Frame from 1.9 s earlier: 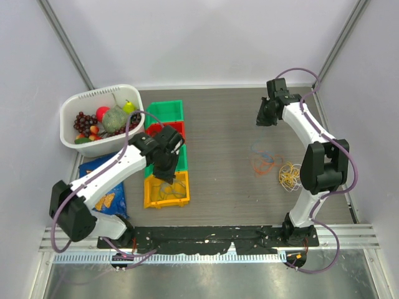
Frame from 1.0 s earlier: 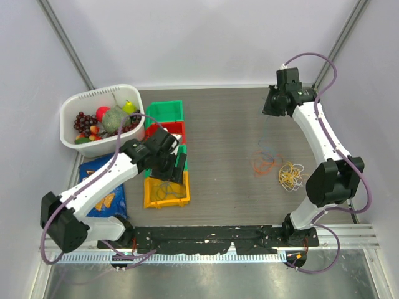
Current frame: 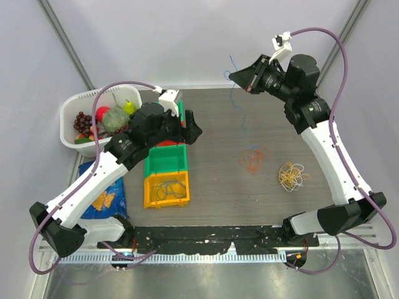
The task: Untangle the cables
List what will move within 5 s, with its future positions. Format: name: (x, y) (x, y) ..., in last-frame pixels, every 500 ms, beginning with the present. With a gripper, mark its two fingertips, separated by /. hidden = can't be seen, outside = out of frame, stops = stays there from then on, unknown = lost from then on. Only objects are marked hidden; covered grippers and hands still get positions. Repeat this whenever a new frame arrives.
blue cable: (239, 105) (227, 97) (227, 86) (222, 86) (220, 111) (216, 105) (202, 140) (175, 174) (172, 181) (175, 187) (173, 188)
orange cable: (252, 159) (232, 151) (229, 150) (223, 149) (222, 153) (220, 157) stops
robot's left gripper: (183, 126)/(201, 130) (188, 115)/(206, 121) (205, 110)/(221, 118) (224, 108)/(230, 112) (227, 106)/(228, 106) (223, 83)/(223, 83) (209, 119)/(209, 119) (181, 157)/(182, 157) (184, 164)/(185, 164) (187, 167)/(187, 167) (182, 169)/(183, 169)
robot's right gripper: (231, 75)/(231, 76) (226, 69)/(227, 69) (224, 51)/(225, 51) (221, 54)/(221, 54) (233, 64)/(247, 67) (225, 140)/(239, 137) (222, 139)/(233, 137) (218, 139)/(229, 139) (218, 142)/(228, 142) (215, 148)/(226, 148) (212, 152)/(223, 151)

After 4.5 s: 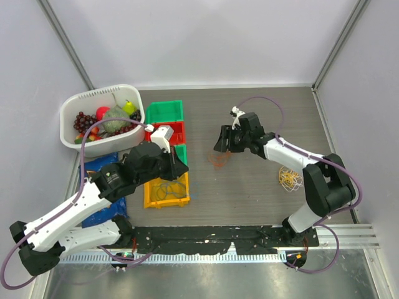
blue cable: (176, 188) (173, 188) (170, 187) (170, 187) (170, 186) (170, 187) (169, 188) stops
robot's left gripper: (187, 167)/(187, 167) (180, 169)/(181, 169) (169, 164)/(170, 164) (166, 167)/(167, 167) (180, 160)/(180, 160) (170, 164)/(170, 164) (170, 171)/(170, 171) (172, 186)/(173, 186) (165, 180)/(182, 170) (165, 153)/(185, 149) (181, 133)/(201, 135)
robot's right gripper: (215, 149)/(225, 149) (212, 152)/(223, 151) (212, 152)/(223, 151) (213, 153)/(224, 153) (214, 156)/(225, 156) (214, 155)/(225, 154) (215, 155)/(225, 155) (216, 157)/(226, 157) (217, 156)/(228, 156) (218, 149)/(230, 149) (222, 149)/(232, 149)

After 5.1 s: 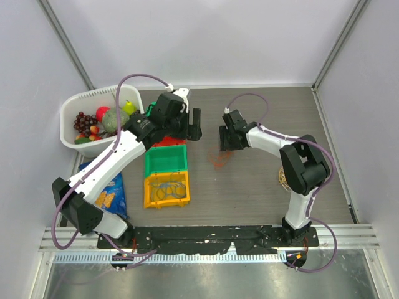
orange cable: (220, 158) (211, 147) (202, 137) (197, 131) (195, 128) (198, 126) (209, 120) (220, 115) (211, 119) (182, 130) (187, 128)
robot's left gripper: (181, 131)/(201, 134) (179, 125)/(199, 130) (182, 119)/(204, 124) (191, 116)/(208, 122) (203, 113)/(206, 114) (210, 118)/(210, 118) (214, 122)/(214, 123) (218, 126)/(218, 126) (210, 113)/(210, 113) (196, 107)/(196, 107) (188, 107)/(189, 107)
robot's right gripper: (222, 149)/(232, 149) (227, 147)/(227, 147) (213, 120)/(213, 120) (198, 106)/(198, 106) (195, 103)/(195, 103) (213, 102)/(219, 101) (216, 122)/(223, 120) (209, 119)/(217, 118) (248, 117)/(258, 120) (242, 123)/(252, 126) (242, 125)/(252, 128)

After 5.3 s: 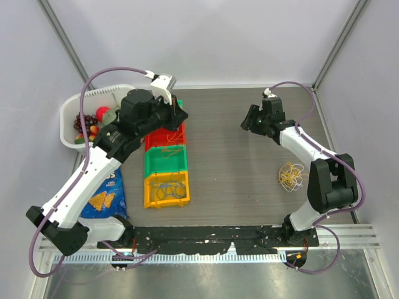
orange cable: (173, 142) (169, 153) (169, 160) stops
yellow cable: (290, 176) (290, 176) (290, 176) (290, 176) (290, 176) (282, 174) (236, 164) (232, 161) (231, 154) (230, 148) (227, 144)
white cable: (292, 178) (292, 178) (292, 178) (292, 178) (292, 178) (284, 176) (239, 163) (233, 158) (232, 152) (232, 147) (229, 143)
robot's left gripper: (187, 114)/(187, 114) (176, 132)/(176, 132) (174, 145)/(175, 145) (175, 159)/(175, 159) (174, 163)/(176, 163) (170, 148)/(189, 155) (184, 141)/(199, 147) (206, 155)/(215, 160) (214, 152)/(221, 155) (212, 147)/(224, 153) (213, 132)/(221, 136)
robot's right gripper: (242, 126)/(252, 129) (241, 126)/(251, 129) (242, 126)/(251, 129) (246, 127)/(256, 130) (270, 132)/(280, 136) (296, 162)/(305, 169) (224, 152)/(231, 156) (230, 148)/(236, 150) (228, 154)/(231, 155) (230, 146)/(230, 146) (224, 134)/(224, 134)

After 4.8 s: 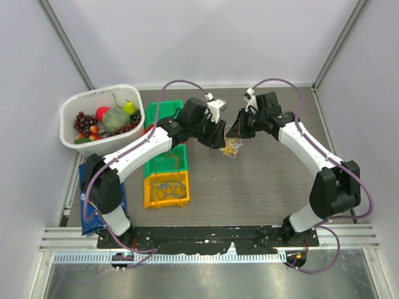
yellow cable: (229, 145) (225, 143) (222, 143) (221, 144) (219, 144) (217, 145) (216, 145) (216, 146) (219, 145) (239, 150) (252, 150)
white cable: (231, 144) (228, 143) (225, 142) (224, 143) (221, 142) (218, 142) (218, 143) (218, 143) (221, 146) (242, 152) (255, 151)
robot's left gripper: (216, 140)/(225, 144) (211, 131)/(220, 135) (217, 134)/(222, 136) (214, 133)/(223, 137) (205, 127)/(212, 129) (210, 133)/(215, 135) (205, 133)/(211, 136) (208, 139)/(210, 140) (207, 138)/(207, 138) (204, 106)/(204, 106) (205, 101)/(206, 101)
robot's right gripper: (227, 136)/(228, 136) (222, 132)/(222, 132) (221, 131)/(221, 131) (220, 132)/(221, 132) (218, 134)/(218, 134) (216, 134)/(216, 134) (216, 135)/(216, 135) (216, 135)/(216, 135) (221, 136)/(222, 136) (251, 145)/(253, 146) (255, 141)/(270, 144)

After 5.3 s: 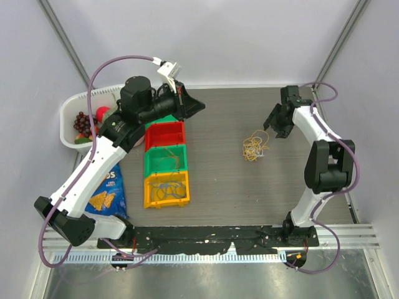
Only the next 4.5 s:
yellow cable: (254, 146) (254, 146) (255, 146) (257, 135) (257, 116) (251, 97) (240, 104) (231, 106) (231, 94) (236, 87)
white cable: (256, 148) (256, 148) (256, 148) (255, 149) (253, 154) (244, 150) (235, 154) (228, 162) (228, 162) (234, 154)
robot's left gripper: (204, 105)/(205, 105) (199, 116)/(200, 116) (192, 123)/(194, 124) (189, 121)/(193, 122) (190, 118)/(203, 122) (234, 105)/(246, 112) (251, 112)/(251, 112) (249, 88)/(249, 88) (252, 82)/(252, 82) (259, 83)/(259, 83)
robot's right gripper: (265, 130)/(276, 137) (256, 127)/(263, 138) (265, 132)/(265, 132) (269, 95)/(269, 95) (276, 30)/(276, 30) (262, 8)/(262, 8) outside (240, 131)/(251, 137) (233, 135)/(243, 133) (228, 120)/(231, 119)

